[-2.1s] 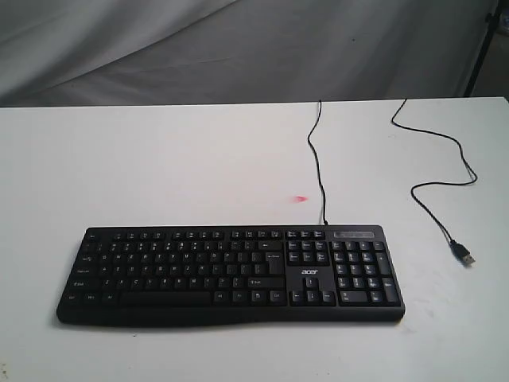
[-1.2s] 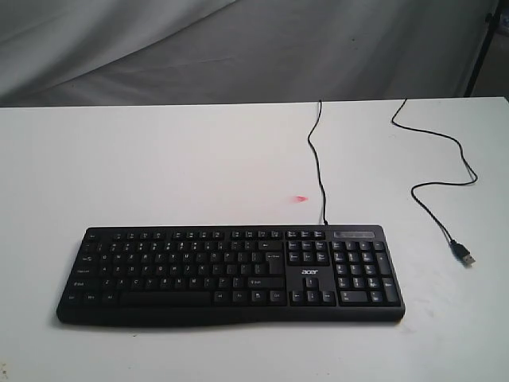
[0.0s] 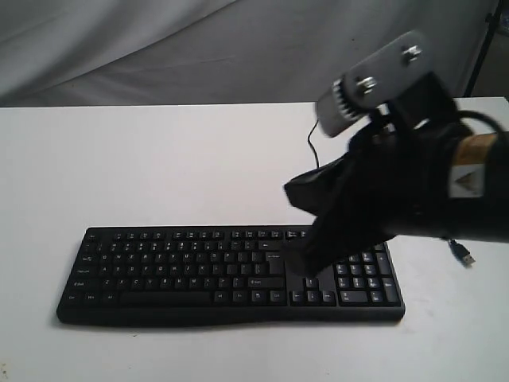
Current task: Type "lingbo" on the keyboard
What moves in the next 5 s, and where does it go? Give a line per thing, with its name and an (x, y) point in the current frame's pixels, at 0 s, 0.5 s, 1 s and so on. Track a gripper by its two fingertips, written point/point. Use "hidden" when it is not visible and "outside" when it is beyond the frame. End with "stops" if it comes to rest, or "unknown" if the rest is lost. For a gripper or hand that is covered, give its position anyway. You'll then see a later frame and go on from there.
robot's right gripper: (288, 191)/(288, 191) (210, 230)/(210, 230) (205, 253)/(205, 253) (206, 251)/(206, 251) (208, 255)/(208, 255) (211, 252)/(211, 252) (214, 262)/(214, 262) (203, 239)/(203, 239) (196, 244)/(196, 244) (197, 248)/(197, 248) (198, 251)/(198, 251)

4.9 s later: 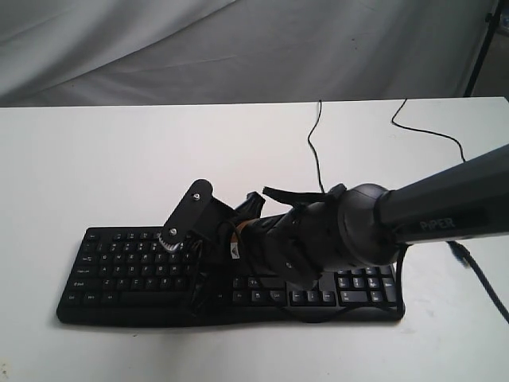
robot's right gripper: (198, 252)/(198, 252) (170, 266)/(170, 266) (171, 274)/(171, 274) (174, 279)/(174, 279) (169, 268)/(169, 268) (154, 260)/(154, 260) (154, 261)/(154, 261) (155, 264)/(155, 264) (160, 259)/(160, 259) (156, 267)/(156, 267) (157, 272)/(157, 272)

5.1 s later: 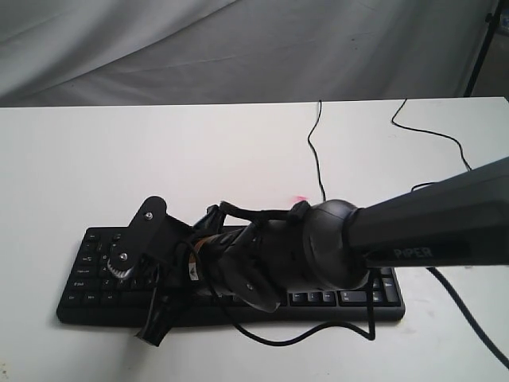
robot's right gripper: (157, 272)/(157, 272) (160, 277)/(160, 277) (209, 243)/(209, 243) (209, 244)/(209, 244) (210, 247)/(210, 247) (209, 245)/(209, 245) (230, 190)/(230, 190) (409, 156)/(409, 156) (477, 173)/(477, 173) outside outside

